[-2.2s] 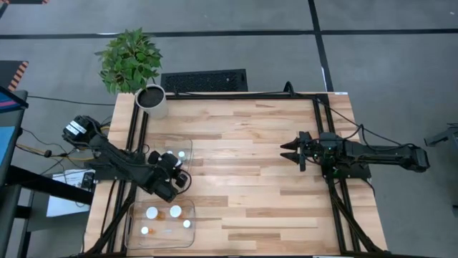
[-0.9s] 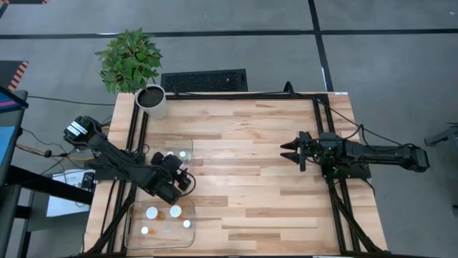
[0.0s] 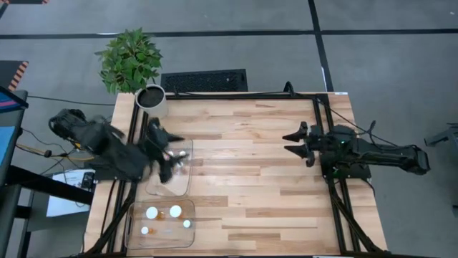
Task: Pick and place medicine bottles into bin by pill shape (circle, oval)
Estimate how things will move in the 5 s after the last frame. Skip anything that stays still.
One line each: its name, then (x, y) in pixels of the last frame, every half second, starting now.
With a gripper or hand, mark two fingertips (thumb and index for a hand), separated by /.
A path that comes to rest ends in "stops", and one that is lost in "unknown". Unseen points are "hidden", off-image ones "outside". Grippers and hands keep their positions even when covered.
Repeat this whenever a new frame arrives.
robot's left gripper: (186, 139)/(191, 154) (169, 156)/(163, 170) (162, 172)/(152, 184) (167, 182)/(158, 194) (173, 176)/(167, 188) (178, 161)/(175, 173) (180, 152)/(178, 165) stops
robot's right gripper: (284, 146)/(283, 137) (292, 139)/(289, 130) (292, 136)/(290, 128) (291, 150)/(287, 140) (289, 156)/(285, 145) (288, 155)/(285, 145) (287, 153)/(284, 143) (289, 162)/(285, 152) (287, 156)/(286, 146) (287, 160)/(285, 149) (287, 160)/(285, 149)

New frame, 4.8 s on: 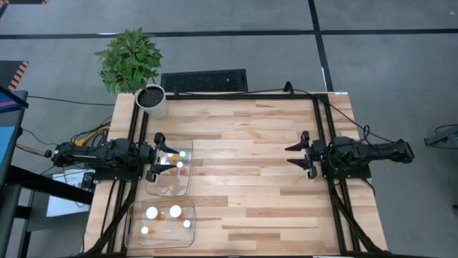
hand on the right: outside outside outside outside outside outside outside (86, 222)/(92, 216) (85, 202)/(91, 197) (83, 187)/(89, 182) (85, 187)/(91, 182)

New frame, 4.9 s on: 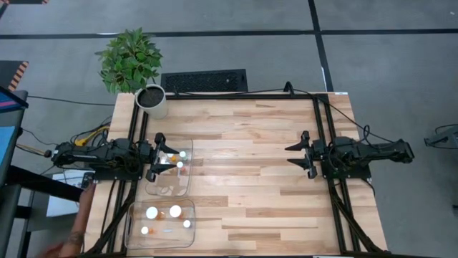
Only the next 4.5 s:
hand on the right: (87, 188)/(93, 183) (79, 185)/(84, 180) outside outside outside outside outside outside outside outside

